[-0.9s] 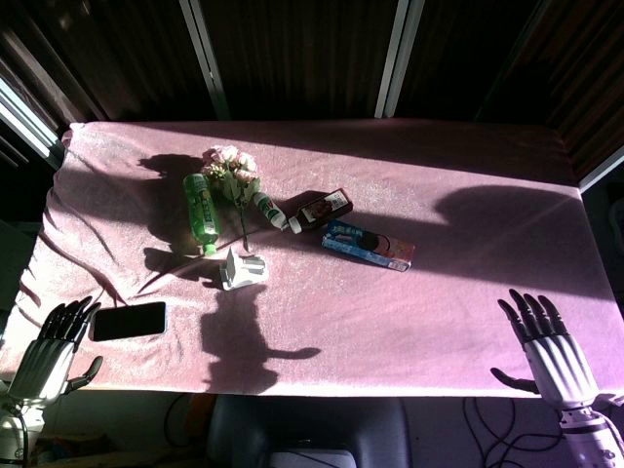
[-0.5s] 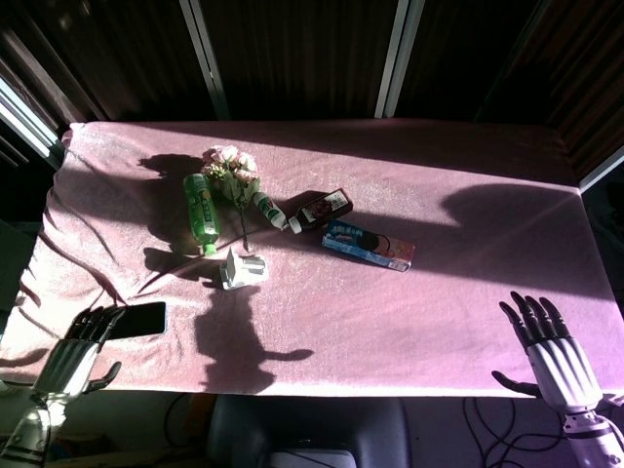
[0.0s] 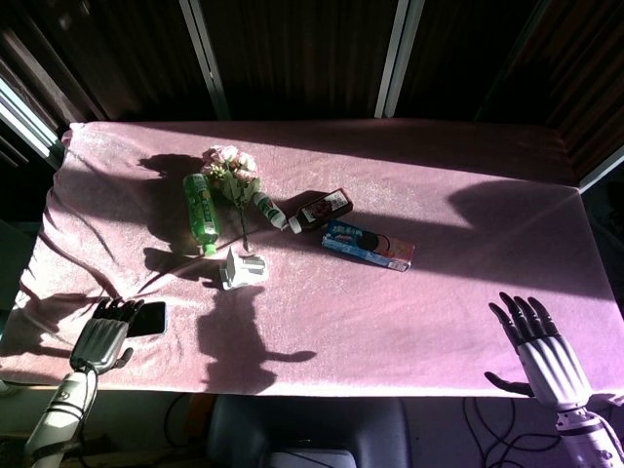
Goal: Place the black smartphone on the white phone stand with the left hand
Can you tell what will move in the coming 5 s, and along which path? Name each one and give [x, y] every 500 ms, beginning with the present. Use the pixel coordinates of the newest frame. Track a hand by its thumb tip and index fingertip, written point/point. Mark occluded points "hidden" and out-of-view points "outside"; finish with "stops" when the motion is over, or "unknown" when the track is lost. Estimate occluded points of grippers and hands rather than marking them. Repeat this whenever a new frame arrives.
black smartphone: [129, 321] [129, 321] [129, 322] [127, 324] [127, 323] [129, 316] [121, 296] [160, 269] [195, 252] [215, 254] [221, 258]
left robot hand: [131, 349]/[142, 301] [135, 344]/[147, 299] [136, 340]/[147, 300] [135, 339]/[147, 302] [135, 338]/[148, 302] [138, 333]/[151, 295] [137, 314]/[140, 274] [163, 286]/[153, 248] [198, 267]/[186, 230] [216, 269]/[204, 234] [224, 275]/[214, 237]

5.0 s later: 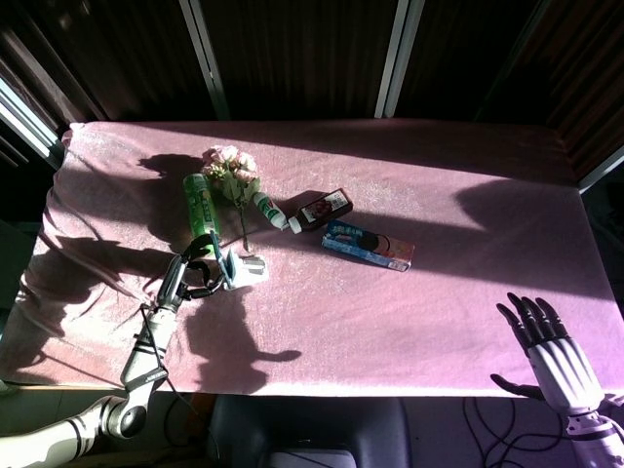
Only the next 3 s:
left robot hand: [224, 275]/[214, 237] [225, 276]/[215, 238] [226, 277]/[216, 239] [227, 278]/[218, 239] [227, 279]/[216, 233] [207, 285]/[192, 232] [137, 311]/[126, 257]

